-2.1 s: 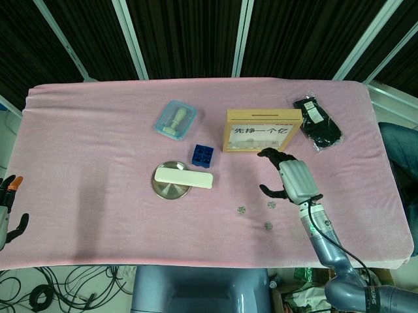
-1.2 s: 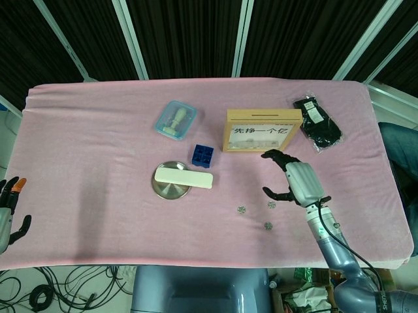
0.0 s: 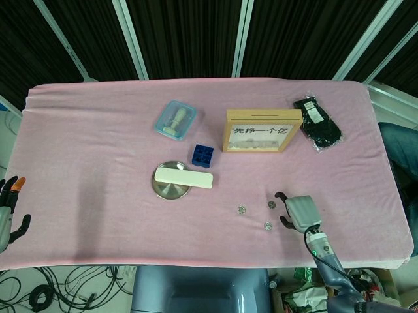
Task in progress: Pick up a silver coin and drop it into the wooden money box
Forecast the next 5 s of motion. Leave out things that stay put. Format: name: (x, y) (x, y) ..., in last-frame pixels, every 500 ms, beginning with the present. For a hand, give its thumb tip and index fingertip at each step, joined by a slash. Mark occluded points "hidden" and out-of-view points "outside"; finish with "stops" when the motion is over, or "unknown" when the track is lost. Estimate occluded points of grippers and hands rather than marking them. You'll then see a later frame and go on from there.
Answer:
right robot hand: (281, 217)/(276, 196) (279, 217)/(274, 200) (277, 215)/(272, 202) (275, 214)/(271, 202) (274, 214)/(270, 202) (273, 214)/(270, 202) (274, 214)/(270, 203) (274, 214)/(270, 205) (273, 212)/(271, 205) (273, 210)/(271, 203) (272, 209)/(271, 202)

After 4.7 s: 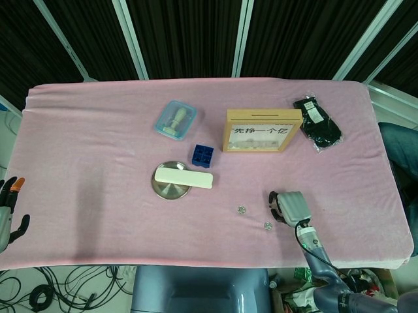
silver coin: (273, 205) (273, 205) (273, 205) (271, 204) (266, 181) (253, 138) (243, 107) (246, 106) (252, 107) (257, 110) (260, 111)
right robot hand: (272, 209)/(270, 202) (272, 208)/(271, 202) (271, 207)/(272, 203) (269, 206)/(269, 202) (264, 183)/(265, 179) (251, 139)/(252, 136) (242, 108)/(242, 105) (244, 108)/(245, 105) (250, 109)/(251, 105) (256, 111)/(256, 108) (259, 113)/(260, 109)

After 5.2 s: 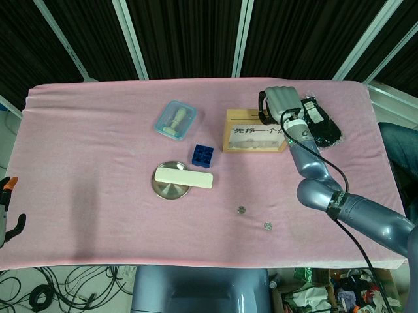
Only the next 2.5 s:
right robot hand: (260, 113)/(261, 110) (262, 114)/(263, 111) (263, 116)/(264, 112) (265, 114)/(263, 109) (271, 119)/(268, 105) (293, 143)/(290, 116)

